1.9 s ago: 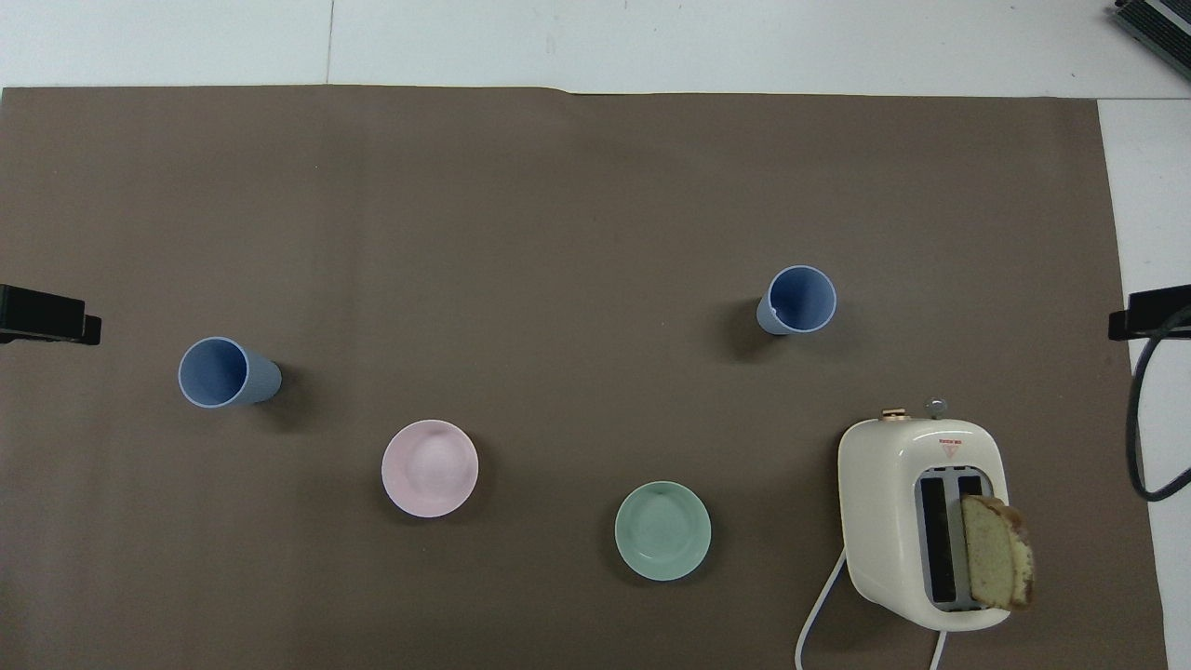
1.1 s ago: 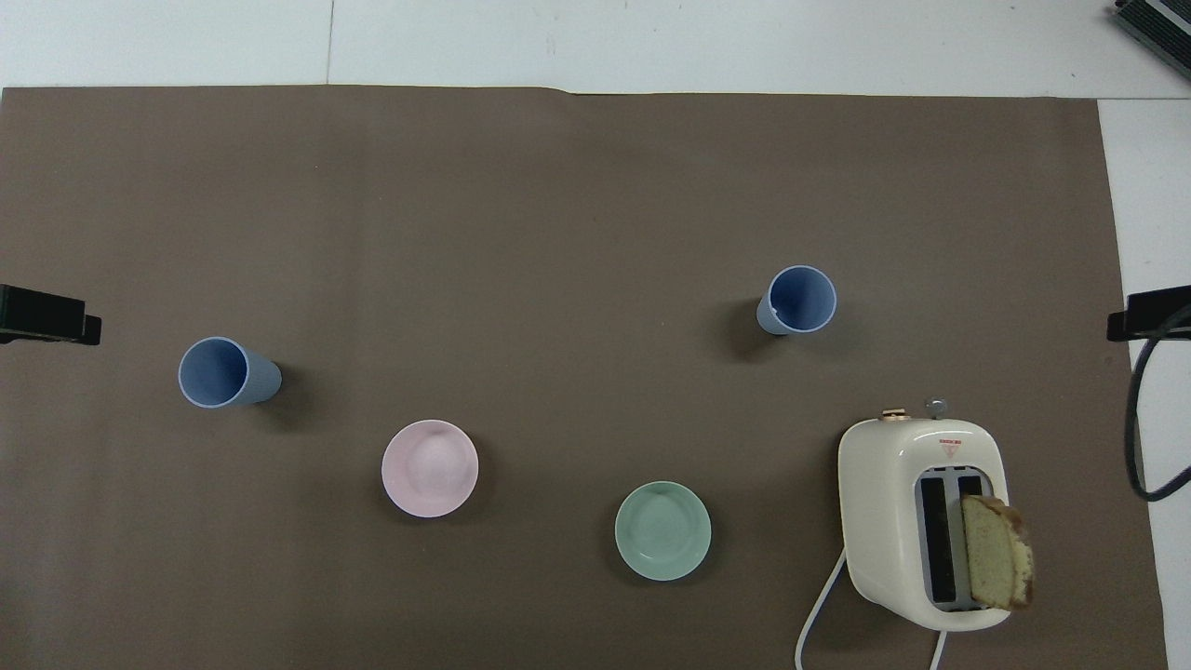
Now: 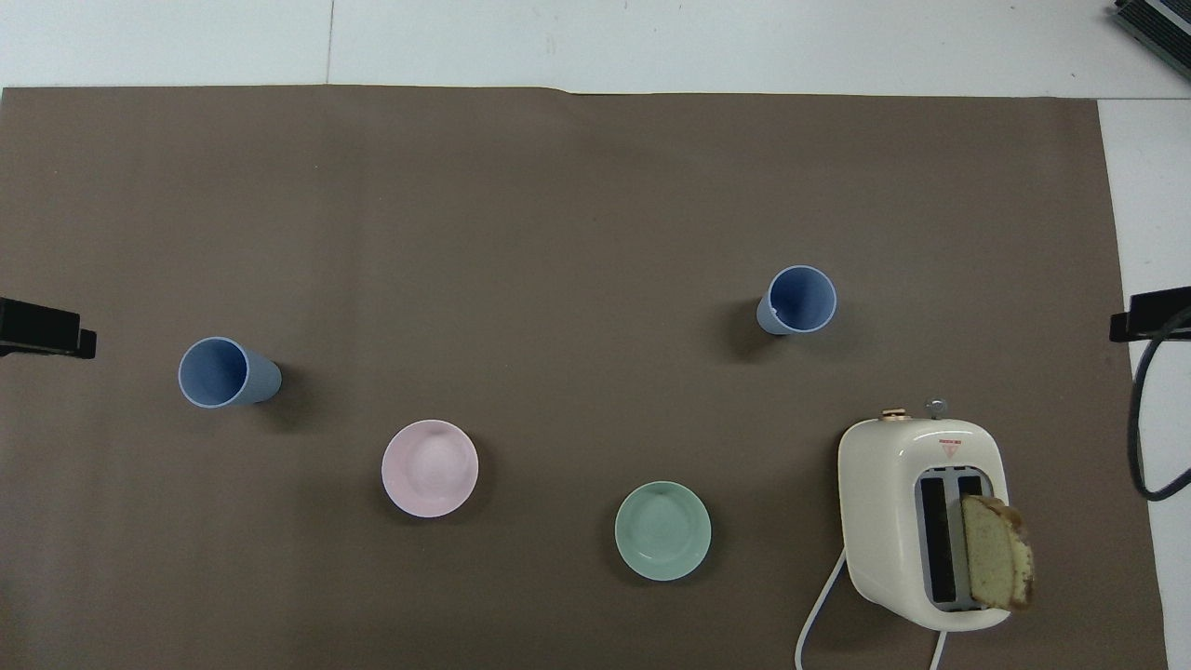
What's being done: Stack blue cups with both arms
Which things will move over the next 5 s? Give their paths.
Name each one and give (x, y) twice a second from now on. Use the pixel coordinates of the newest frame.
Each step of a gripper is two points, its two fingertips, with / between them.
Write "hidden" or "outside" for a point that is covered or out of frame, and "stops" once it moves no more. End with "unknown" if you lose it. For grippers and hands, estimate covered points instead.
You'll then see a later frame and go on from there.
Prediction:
blue cup: (227, 374) (227, 374) (227, 374) (227, 374) (227, 374) (227, 373) (227, 367) (229, 360) (296, 336) (410, 334) (488, 337)
robot's left gripper: (81, 343)/outside (108, 351)/(12, 358) (130, 360)/(43, 371) (174, 365)/(97, 376) (192, 348)/(120, 359) (210, 355)/(139, 364) (199, 363)/(181, 366) (194, 363)/(189, 364) (258, 338)/(254, 339) (392, 337)/(387, 338) (460, 341)/(456, 342)
robot's right gripper: outside/(1120, 328) outside/(1120, 328) outside/(1120, 329) outside/(1120, 329) outside/(1115, 331) outside/(1112, 334) outside/(1112, 334) outside/(1116, 334) outside/(1116, 334) (1176, 325)/(1072, 311) (1109, 279)/(1013, 269)

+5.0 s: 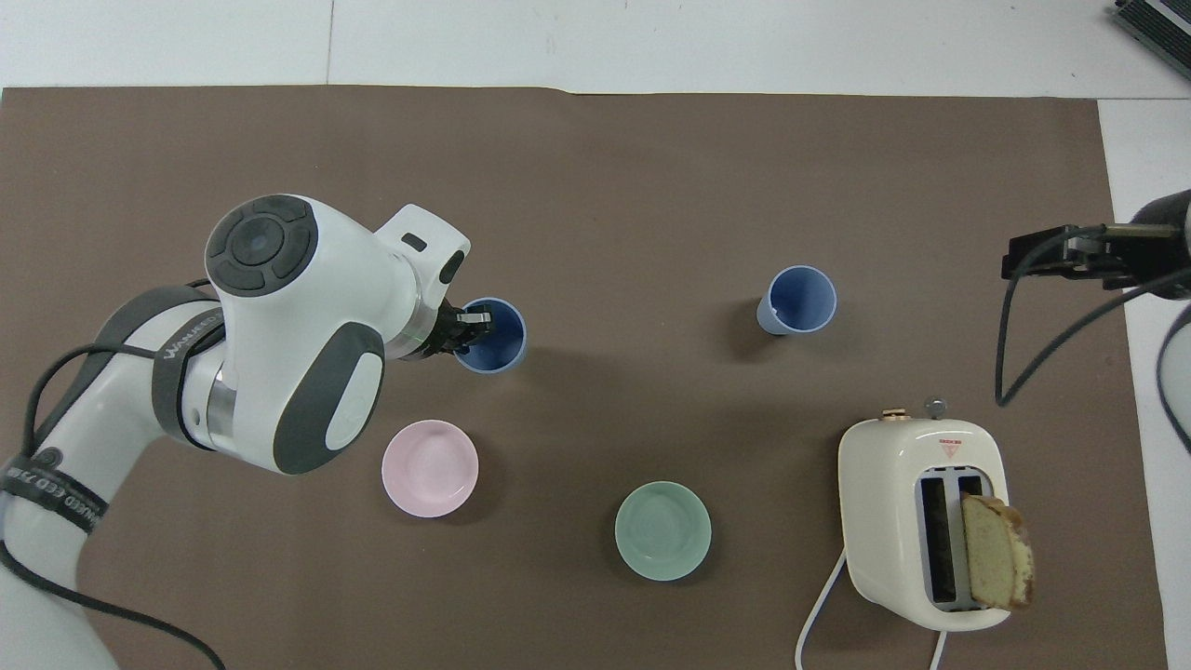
blue cup: (796, 301) (796, 301) (796, 301) (796, 301) (796, 301) (796, 301) (796, 301) (787, 283) (743, 279) (638, 305) (537, 331)
robot's left gripper: (460, 341)/(456, 342) (462, 340)/(458, 341) (467, 349)/(462, 350) (486, 343)/(443, 354) (482, 332)/(411, 350) (358, 300)/(274, 319) (210, 285)/(112, 305) (134, 300)/(27, 315) (125, 302)/(15, 316) stops
robot's right gripper: (1106, 278)/(1010, 268) (956, 243)/(875, 244) (899, 268)/(827, 273) (873, 294)/(806, 301) (857, 300)/(801, 306) (852, 292)/(800, 298) (833, 294)/(812, 296) (819, 277)/(815, 278) (778, 275)/(774, 276) (670, 301)/(667, 301) (578, 331)/(574, 332)

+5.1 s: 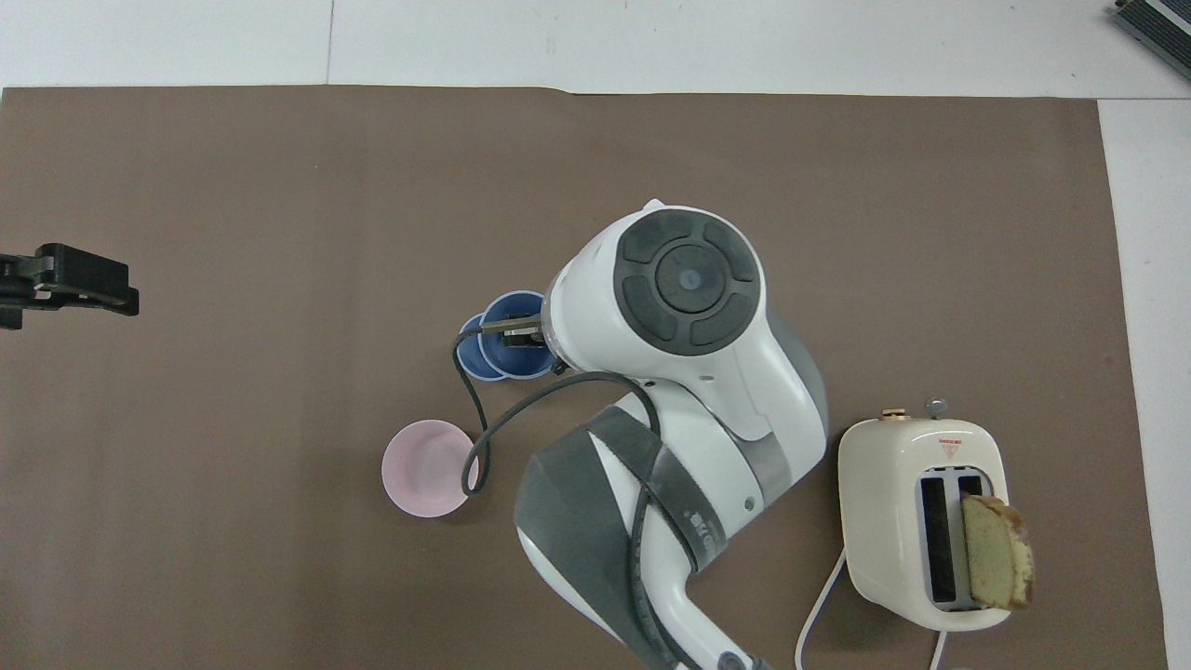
blue cup: (521, 335) (493, 326) (489, 328) (484, 329) (484, 329) (480, 326) (482, 330) (486, 336) (490, 343) stops
robot's right gripper: (565, 334)/(561, 334) (533, 324)/(530, 324) (528, 326)/(525, 326) (522, 327)/(518, 327) (522, 326)/(518, 326) (517, 321)/(514, 321) (520, 326)/(516, 326) (526, 331)/(517, 331) (540, 330)/(503, 331) (621, 282)/(539, 279) (800, 234)/(706, 224)

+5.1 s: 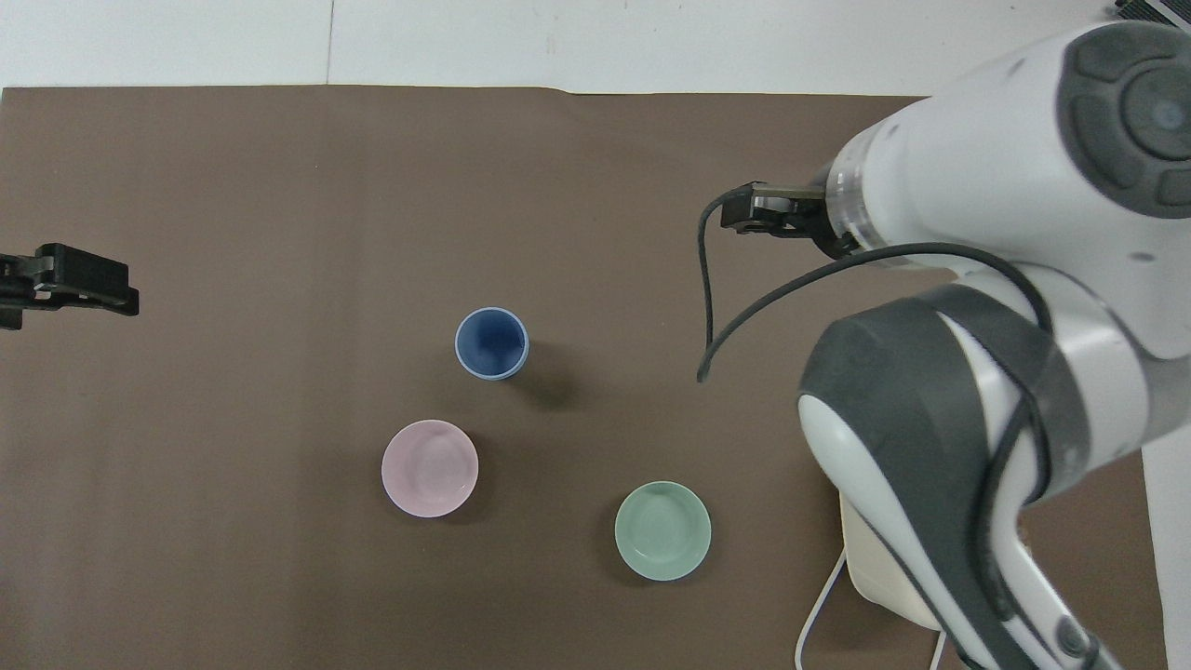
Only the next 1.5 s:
robot's right gripper: (839, 234)/(743, 222) (991, 265)/(885, 240) (1184, 312)/(1065, 285) outside/(1094, 313)

